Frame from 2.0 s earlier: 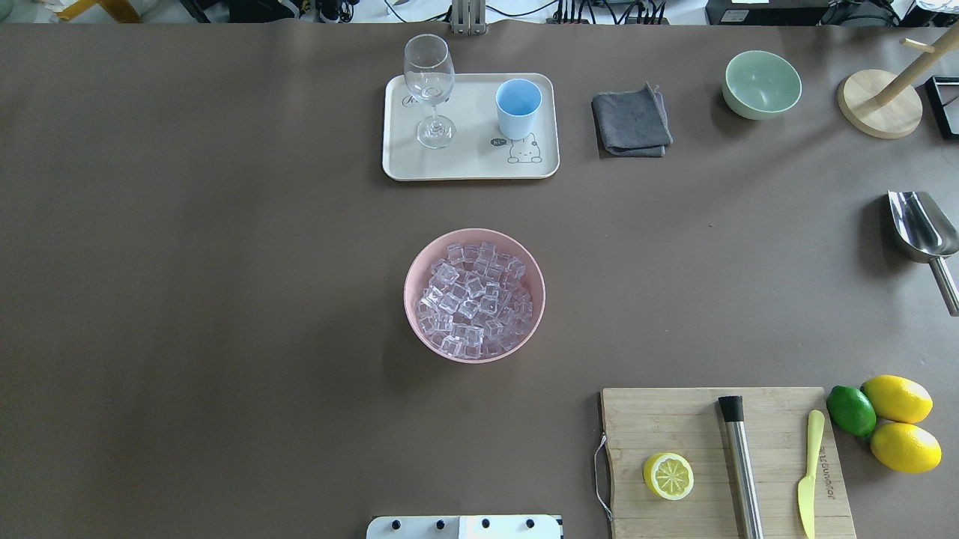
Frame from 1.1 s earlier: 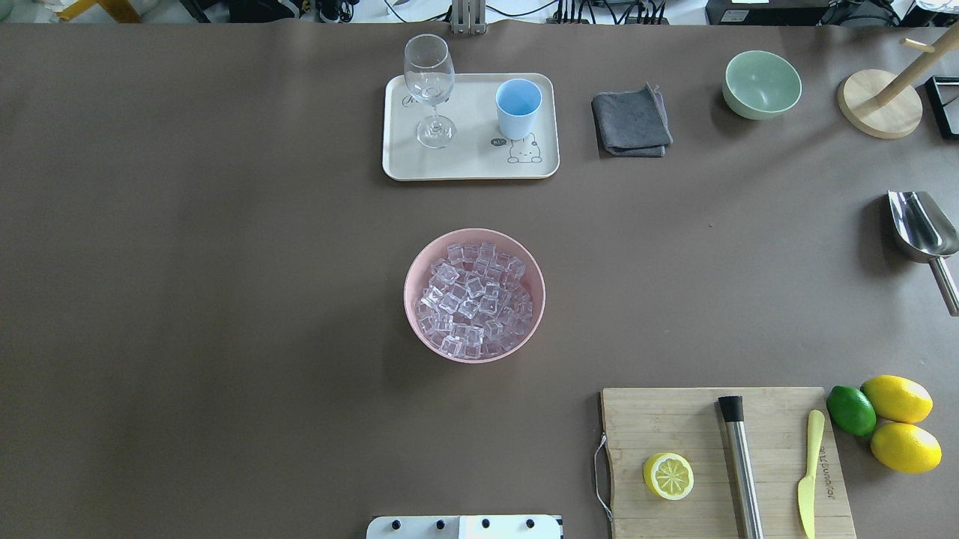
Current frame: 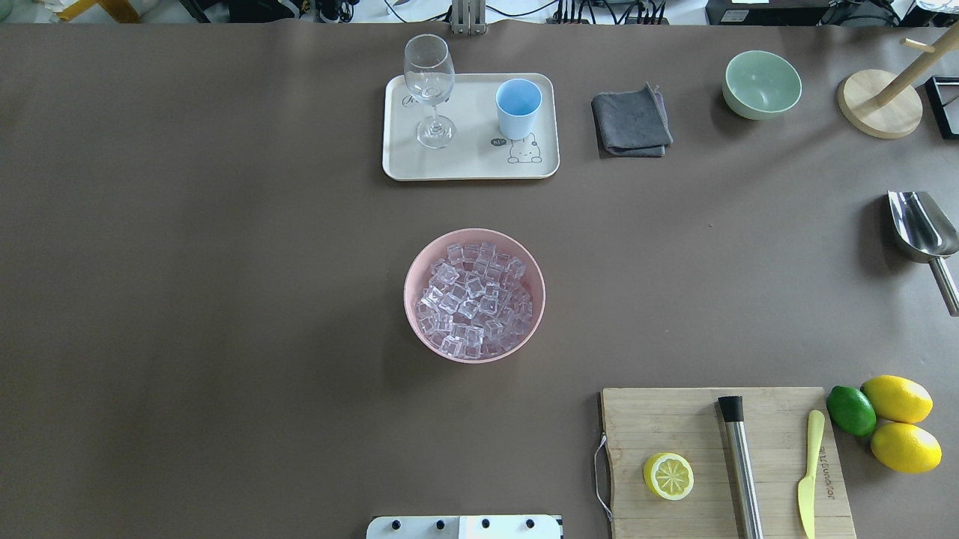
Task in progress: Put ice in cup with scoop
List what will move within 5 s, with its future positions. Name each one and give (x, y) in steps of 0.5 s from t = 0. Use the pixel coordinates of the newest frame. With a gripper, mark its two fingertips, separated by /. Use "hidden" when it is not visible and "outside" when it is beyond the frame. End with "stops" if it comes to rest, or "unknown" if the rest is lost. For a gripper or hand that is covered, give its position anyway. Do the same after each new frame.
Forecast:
metal scoop: (926, 237) (926, 237) (926, 237) (926, 237) (926, 237) (926, 237) (906, 206) (887, 175) (854, 151) (797, 145) (729, 192)
robot's left gripper: outside outside outside/(8, 203) (105, 203)/(138, 234) (228, 240)/(251, 280) (265, 251)/(283, 294) (291, 265)/(302, 313) (338, 299)/(347, 352) (368, 301)/(378, 356) (380, 314)/(391, 369) (388, 311)/(399, 367)
robot's right gripper: outside outside (948, 290)/outside (930, 296)/outside (919, 293)/outside (919, 293)/(958, 295) (927, 295)/(940, 295) (915, 265)/(928, 265) (869, 209)/(880, 204) (863, 203)/(869, 191) (813, 218)/(815, 202)

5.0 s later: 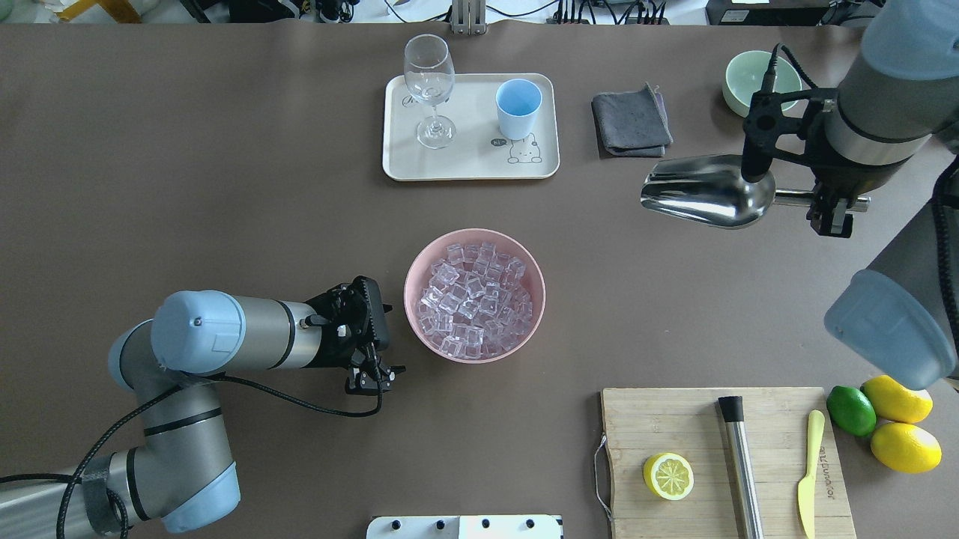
metal scoop: (727, 193) (680, 220) (606, 246) (574, 255) (558, 264) (547, 276) (537, 285) (526, 286) (515, 287) (506, 286) (497, 285)
clear ice cubes: (470, 296) (470, 296) (470, 296) hidden hidden hidden hidden hidden hidden hidden (447, 279)
robot's left gripper: (388, 311)/(399, 367) (395, 309)/(406, 365) (406, 306)/(417, 361) (407, 295)/(421, 350) stops
robot's right gripper: (812, 218)/(813, 202) (778, 219)/(774, 202) (695, 221)/(689, 205) (660, 219)/(655, 205) (648, 236)/(644, 222) (642, 252)/(638, 237) (627, 265)/(625, 251) (613, 267)/(612, 253) (599, 275)/(599, 260) (590, 279)/(590, 265) (581, 283)/(581, 269)

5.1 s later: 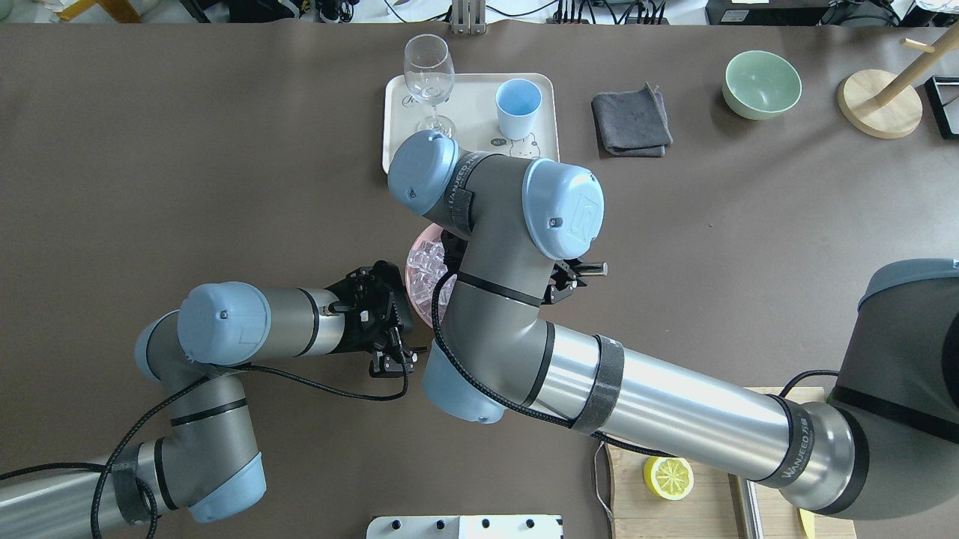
metal scoop: (494, 284) (488, 277) (485, 273) (485, 270) (484, 268) (487, 267) (495, 264) (511, 262) (527, 237) (555, 171) (579, 116)
pink bowl of ice: (475, 283) (472, 275) (470, 271) (469, 268) stops
clear ice cubes: (447, 279) (444, 270) (441, 264) (441, 259) (443, 254) (451, 252) (461, 250) (491, 259) (528, 251) (559, 187) (580, 130)
robot's left gripper: (407, 293)/(421, 348) (403, 289)/(417, 344) (382, 259)/(399, 312) (381, 254)/(398, 305) (386, 240)/(403, 291) (387, 237)/(405, 287) stops
robot's right gripper: (580, 284)/(581, 270) (573, 287)/(575, 273) (574, 291)/(577, 278) (570, 294)/(573, 281) (562, 294)/(566, 281) (560, 302)/(565, 289) (570, 307)/(575, 294) (584, 308)/(589, 295) (588, 290)/(595, 277) (611, 235)/(619, 223) (626, 182)/(637, 173)

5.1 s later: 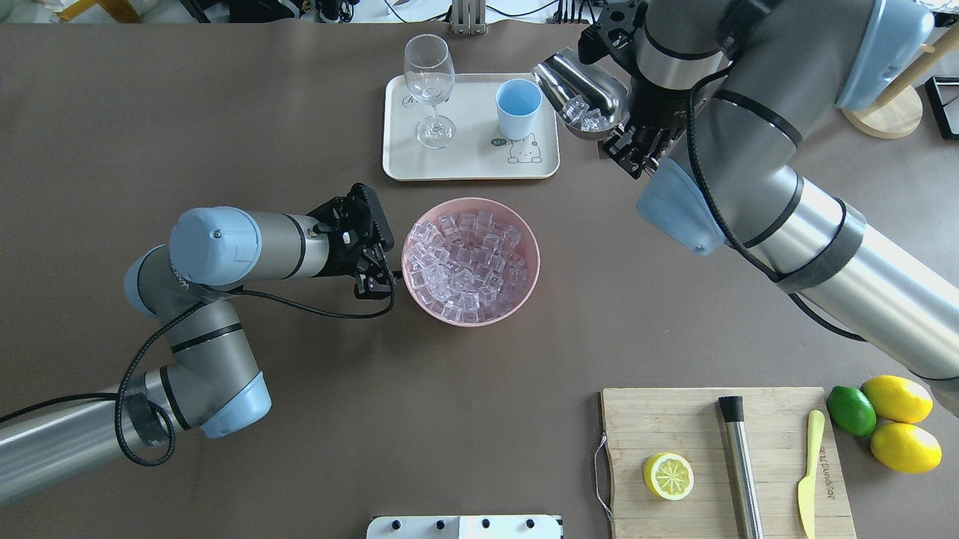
metal scoop: (586, 100) hidden (571, 100) (570, 101) (568, 102) (568, 100) (580, 91) (639, 82) (768, 97) (867, 150) (919, 204)
clear ice cubes: (586, 114) hidden hidden hidden (518, 105) stops
robot's left gripper: (381, 223)/(400, 273) (303, 191)/(321, 238) (148, 173)/(166, 212) outside/(24, 173) outside outside outside outside outside outside outside
robot's right gripper: (630, 174)/(642, 166) (614, 162)/(627, 155) (604, 153)/(616, 146) (603, 152)/(615, 145) (602, 147)/(614, 140) (597, 137)/(609, 129) (601, 133)/(613, 125) (680, 121)/(694, 113) (819, 171)/(834, 164) (907, 220)/(923, 216) (923, 280)/(937, 280)

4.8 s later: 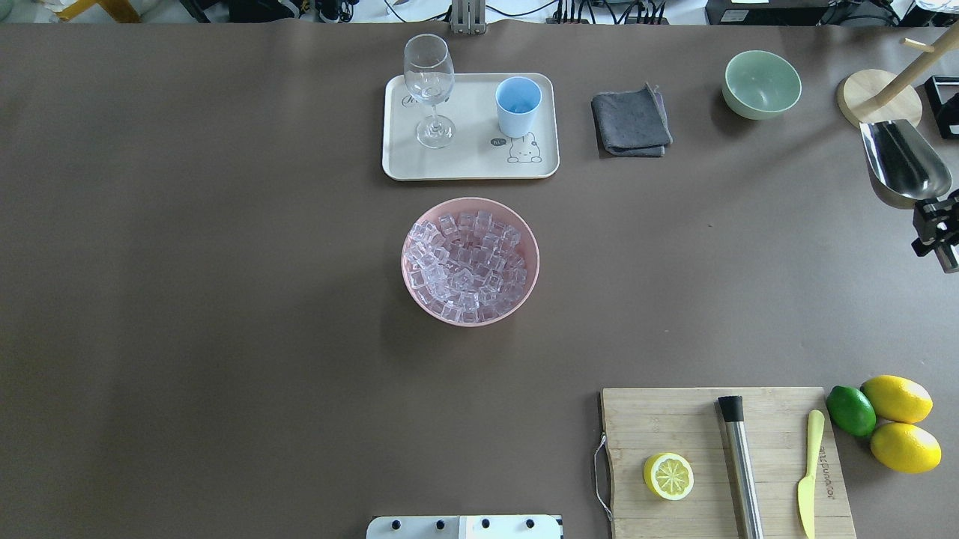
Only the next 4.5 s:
metal scoop: (910, 178) (924, 222) (922, 234) (907, 239) (892, 243) (883, 245) stops
robot's right gripper: (913, 252)/(928, 250) (926, 293)/(939, 294) (922, 299)/(935, 300) (904, 299)/(916, 300) (889, 303)/(901, 304) (875, 300)/(906, 301) (893, 257)/(944, 258) outside outside outside

